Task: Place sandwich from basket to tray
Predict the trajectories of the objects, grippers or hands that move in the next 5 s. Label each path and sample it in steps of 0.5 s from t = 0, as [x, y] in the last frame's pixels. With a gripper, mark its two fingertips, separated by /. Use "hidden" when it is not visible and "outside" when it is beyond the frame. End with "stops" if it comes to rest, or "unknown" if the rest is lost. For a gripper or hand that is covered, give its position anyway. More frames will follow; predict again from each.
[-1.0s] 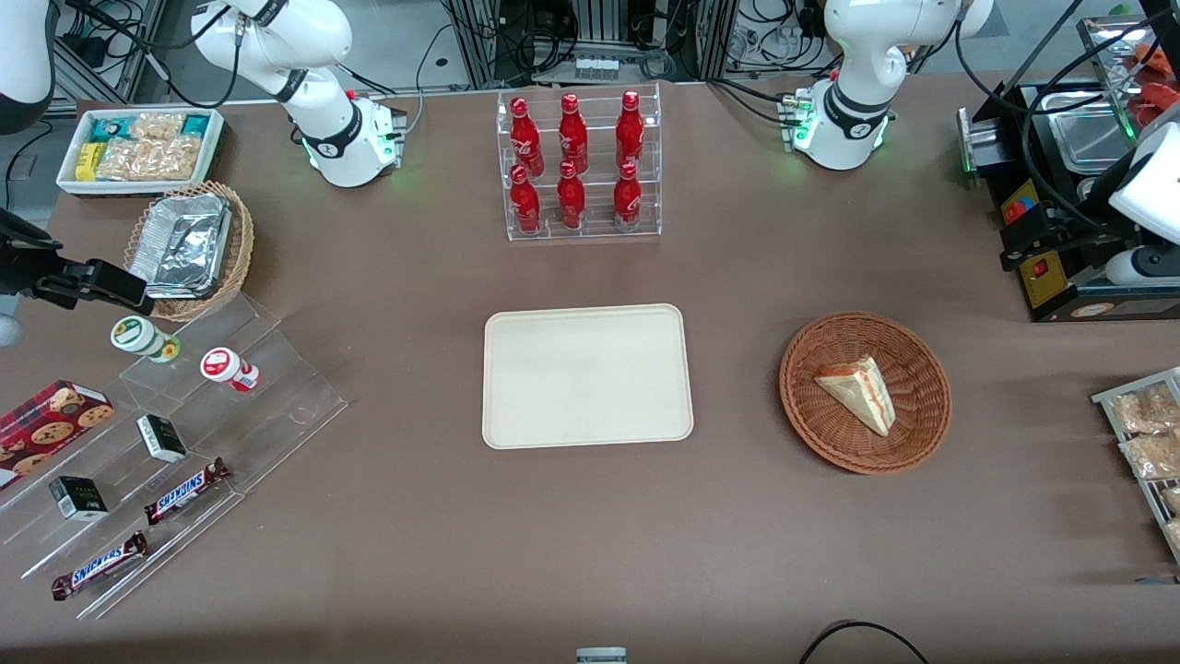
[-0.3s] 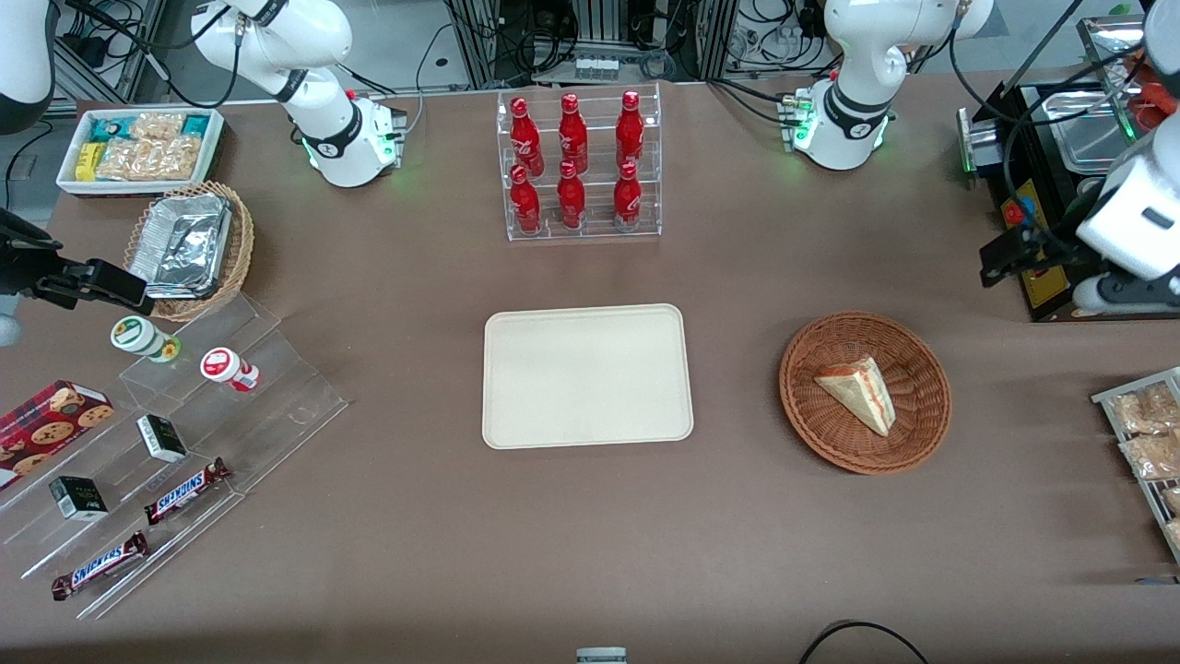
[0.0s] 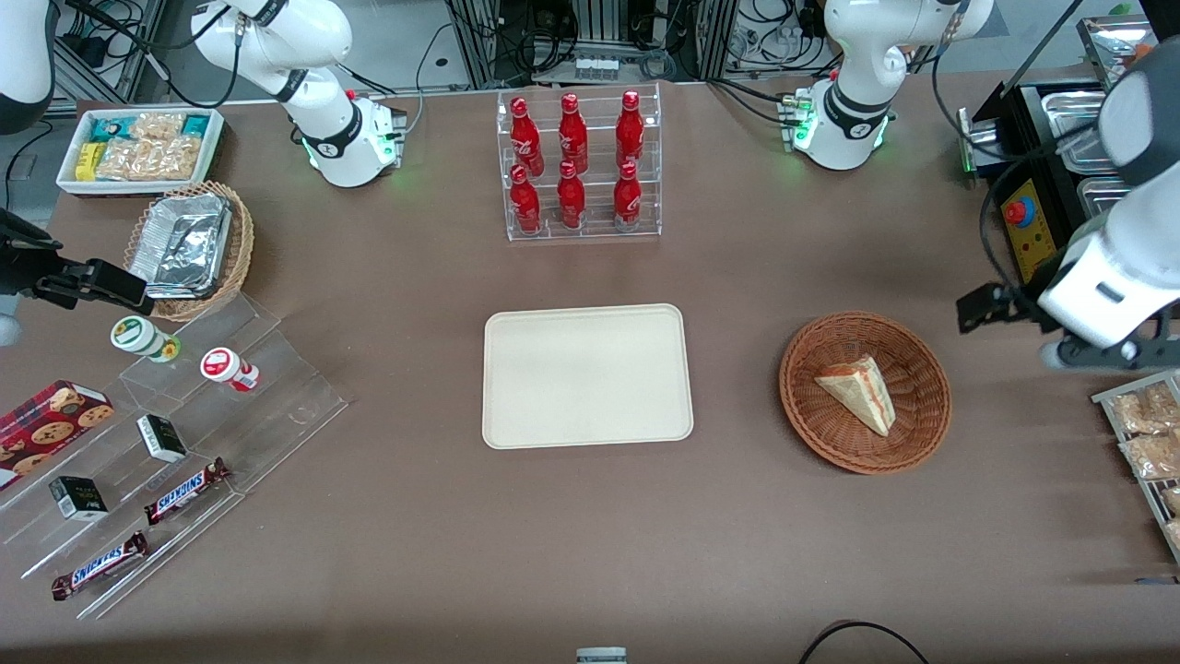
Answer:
triangular sandwich: [857, 393] [857, 393] [857, 393] [857, 393] [857, 393] [857, 393] [857, 393] [857, 393] [849, 388] [756, 387] [663, 383]
gripper: [963, 328]/[1037, 327] [920, 369]/[986, 370] [884, 389]/[939, 377] [861, 393]/[905, 371] [856, 385]/[896, 360] [847, 386]/[887, 361] [848, 389]/[874, 372] [858, 385]/[866, 379] [852, 371]/[860, 368] [754, 362]/[763, 360] [651, 344]/[660, 345]

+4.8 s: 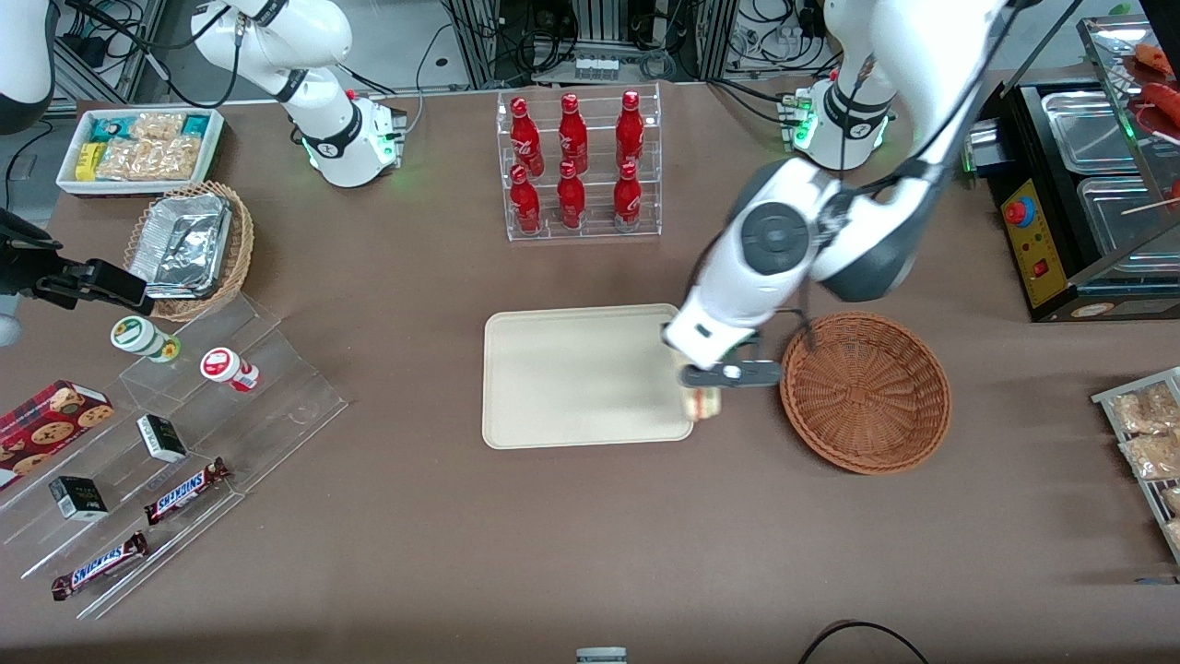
triangular sandwich: [699, 387] [616, 378] [590, 378] stops
gripper: [693, 353]/[702, 353] [615, 344]/[623, 345] [587, 354]/[595, 355] [581, 355]/[589, 356] [567, 357]/[601, 361] [573, 377]/[629, 378] [689, 398]/[752, 385] [799, 375]/[866, 364] [887, 346]/[958, 341] [955, 311]/[1029, 304] [979, 279]/[1055, 273]

